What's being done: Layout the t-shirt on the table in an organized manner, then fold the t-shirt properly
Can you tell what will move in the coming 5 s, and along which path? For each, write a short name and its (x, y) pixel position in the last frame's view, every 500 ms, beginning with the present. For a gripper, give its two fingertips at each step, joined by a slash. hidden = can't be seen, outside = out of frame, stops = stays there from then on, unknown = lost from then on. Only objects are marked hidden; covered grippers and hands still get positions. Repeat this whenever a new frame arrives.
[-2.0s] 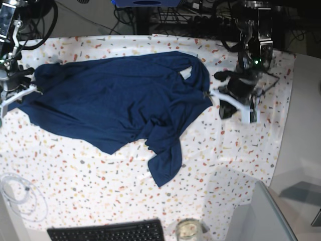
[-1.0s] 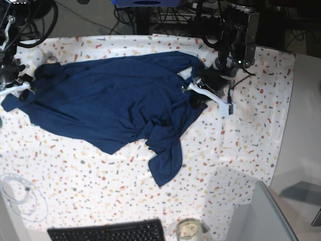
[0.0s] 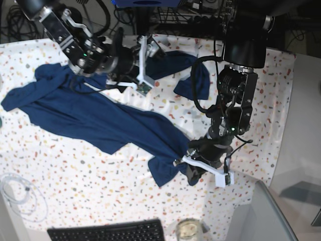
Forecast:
dark blue t-shirt: (111, 107) (111, 107) (112, 109) (121, 108) (122, 104) (122, 104) (123, 105) (127, 113) stops
robot's left gripper: (190, 178)/(189, 178) (196, 164)/(195, 164) (204, 125)/(204, 125) (217, 94)/(217, 94) (219, 82)/(219, 82) stops
robot's right gripper: (164, 60)/(145, 78) (170, 63)/(161, 71) (142, 71)/(141, 71) (105, 139)/(104, 140) (120, 155)/(116, 157) (126, 121)/(99, 134) (122, 138)/(121, 139) (111, 176)/(110, 176) (64, 116)/(39, 117) (26, 111)/(11, 95) (31, 109)/(21, 97)

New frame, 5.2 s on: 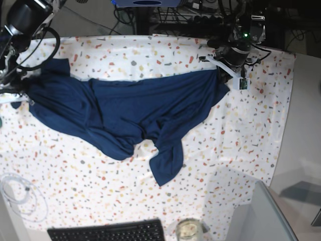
dark blue t-shirt: (127, 110) (125, 104) (124, 102) (112, 115) (105, 146) (88, 198) (53, 219) (81, 176) (108, 136) (107, 124) (108, 120)
robot's left gripper: (219, 81)/(218, 81) (225, 87)/(224, 87) (224, 85)/(223, 85) (225, 124)/(225, 124) (233, 197)/(232, 197) outside outside (205, 139)/(204, 139) (231, 101)/(231, 101) (221, 83)/(221, 83) (228, 79)/(215, 77)
robot's right gripper: (21, 97)/(20, 95) (23, 96)/(14, 87) (33, 85)/(26, 77) (11, 114)/(10, 112) (10, 181)/(9, 180) outside outside (28, 117)/(27, 117) (26, 86)/(25, 85) (17, 77)/(13, 74) (10, 94)/outside

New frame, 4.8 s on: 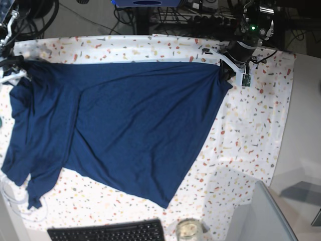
dark blue t-shirt: (107, 122) (108, 119) (108, 118) (110, 113) (118, 109) (119, 108) (119, 108) (118, 108) (117, 108) stops
robot's left gripper: (222, 78)/(221, 78) (245, 85)/(233, 85) (202, 115)/(202, 115) (220, 88)/(220, 88) (235, 95)/(235, 95) (229, 112)/(229, 112) (229, 120)/(229, 120) (224, 118)/(224, 118) (226, 110)/(226, 110) stops
robot's right gripper: (15, 85)/(4, 77) (11, 93)/(4, 89) (21, 76)/(20, 76) (16, 61)/(15, 61) (33, 122)/(32, 122) (21, 111)/(21, 111) (6, 117)/(6, 117) (22, 103)/(22, 103) (30, 82)/(30, 82) (15, 79)/(15, 79) (19, 74)/(19, 74)

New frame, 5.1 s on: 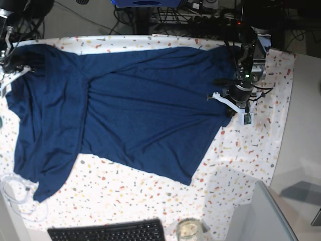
dark blue t-shirt: (115, 106) (115, 107) (116, 108) (118, 114) (123, 125) stops
robot's left gripper: (228, 111)/(228, 111) (231, 113)/(231, 113) (224, 109)/(224, 109) (228, 124)/(228, 124) (230, 143)/(230, 143) (247, 132)/(247, 132) (259, 77)/(245, 86) (257, 84)/(249, 90) (265, 72)/(256, 77) (254, 84)/(246, 88) (232, 85)/(232, 85)
robot's right gripper: (15, 75)/(15, 75) outside (13, 68)/(12, 68) (10, 98)/(10, 98) (20, 128)/(20, 128) (4, 123)/(4, 122) (4, 100)/(4, 100) (7, 97)/(7, 97) (7, 97)/(6, 97) (7, 95)/(7, 95) (7, 92)/(7, 92)

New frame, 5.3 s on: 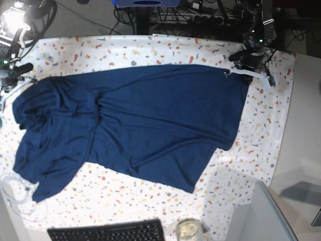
dark blue t-shirt: (125, 125) (125, 124) (126, 124) (126, 124) (126, 122) (123, 119) (120, 115) (120, 114) (119, 113) stops
robot's left gripper: (243, 83)/(243, 83) (249, 81)/(249, 81) (264, 68)/(264, 68) (268, 68)/(268, 68) (268, 68)/(268, 68) (262, 88)/(262, 88) (254, 92)/(254, 92) (258, 93)/(258, 93) (243, 100)/(243, 100) (246, 91)/(246, 91) (250, 88)/(250, 88)
robot's right gripper: (7, 92)/(7, 92) (7, 92)/(7, 92) (41, 96)/(39, 96) (64, 109)/(49, 109) (40, 88)/(39, 88) (42, 65)/(42, 65) (43, 42)/(42, 42) (46, 47)/(46, 47) (28, 66)/(15, 65) (14, 90)/(14, 89) (6, 80)/(6, 80)

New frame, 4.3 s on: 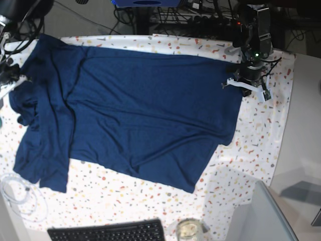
dark blue t-shirt: (119, 113) (120, 112) (120, 111) (120, 111) (120, 111) (120, 111) (120, 111) (121, 110) (121, 109) stops
robot's left gripper: (243, 95)/(243, 95) (250, 88)/(250, 88) (250, 89)/(250, 89) (258, 96)/(258, 96) (273, 70)/(256, 82) (256, 67)/(242, 76) (236, 70)/(235, 71) (235, 65)/(235, 65) (245, 56)/(245, 56) (242, 50)/(242, 50) (243, 49)/(242, 50)
robot's right gripper: (15, 89)/(14, 89) (11, 85)/(10, 85) (4, 82)/(3, 82) (2, 85)/(2, 85) (9, 81)/(8, 81) (3, 72)/(2, 71) (25, 74)/(11, 65) (20, 71)/(18, 69) (13, 69)/(12, 69) (9, 66)/(8, 66) outside

